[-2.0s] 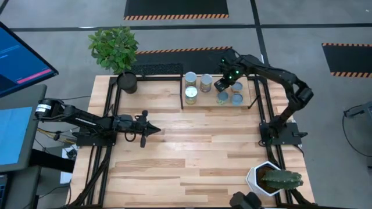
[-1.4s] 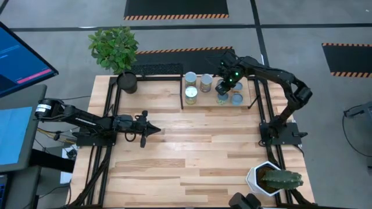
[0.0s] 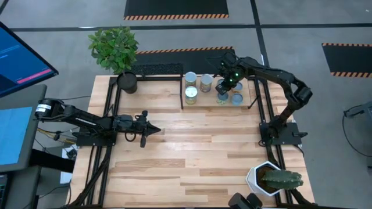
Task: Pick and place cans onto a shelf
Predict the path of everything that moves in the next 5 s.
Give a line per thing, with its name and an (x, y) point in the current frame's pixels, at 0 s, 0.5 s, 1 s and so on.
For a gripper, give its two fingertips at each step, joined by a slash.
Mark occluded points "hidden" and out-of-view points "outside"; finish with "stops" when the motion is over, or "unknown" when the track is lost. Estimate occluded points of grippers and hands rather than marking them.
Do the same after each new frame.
robot's right gripper: (222, 90)/(224, 89) (222, 90)/(224, 89) (222, 90)/(224, 89) (225, 91)/(226, 90) (225, 89)/(226, 88) (219, 87)/(221, 86) (220, 85)/(221, 84) (222, 93)/(224, 92) (222, 108)/(223, 106) (224, 107)/(225, 105) (225, 104)/(227, 102)

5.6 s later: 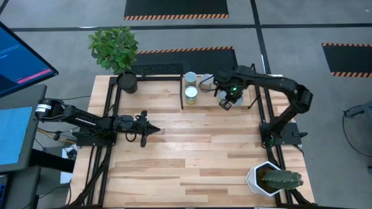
robot's right gripper: (232, 102)/(234, 100) (236, 84)/(238, 83) (238, 88)/(239, 87) (233, 84)/(234, 83) (237, 88)/(238, 87) (238, 87)/(238, 85) (236, 88)/(237, 86) (235, 86)/(236, 85) (239, 87)/(240, 85) (237, 106)/(238, 104) (241, 111)/(241, 109)

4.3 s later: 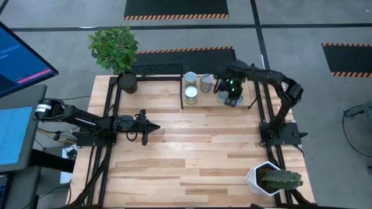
robot's right gripper: (237, 99)/(238, 98) (238, 108)/(239, 106) (238, 108)/(239, 107) (240, 105)/(240, 103) (227, 105)/(228, 103) (223, 104)/(224, 102) (211, 104)/(211, 103) (190, 106)/(190, 104) (190, 103)/(191, 101) (191, 100)/(192, 98) (196, 105)/(196, 103)

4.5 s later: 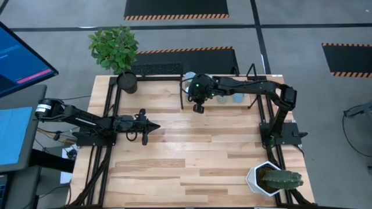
robot's left gripper: (160, 126)/(160, 126) (160, 127)/(160, 127) (161, 126)/(161, 126) (162, 126)/(162, 126) (158, 140)/(158, 140) (152, 144)/(152, 144) (144, 129)/(144, 129) (140, 123)/(140, 123) (144, 124)/(144, 124) (144, 118)/(144, 118) (144, 118)/(144, 118)
robot's right gripper: (191, 100)/(192, 98) (196, 105)/(196, 103) (206, 107)/(206, 105) (209, 126)/(210, 123) (218, 146)/(218, 143) (229, 171)/(227, 168) (224, 149)/(223, 146) (227, 139)/(227, 137) (227, 136)/(227, 134) (227, 134)/(226, 132) (227, 132)/(226, 130)

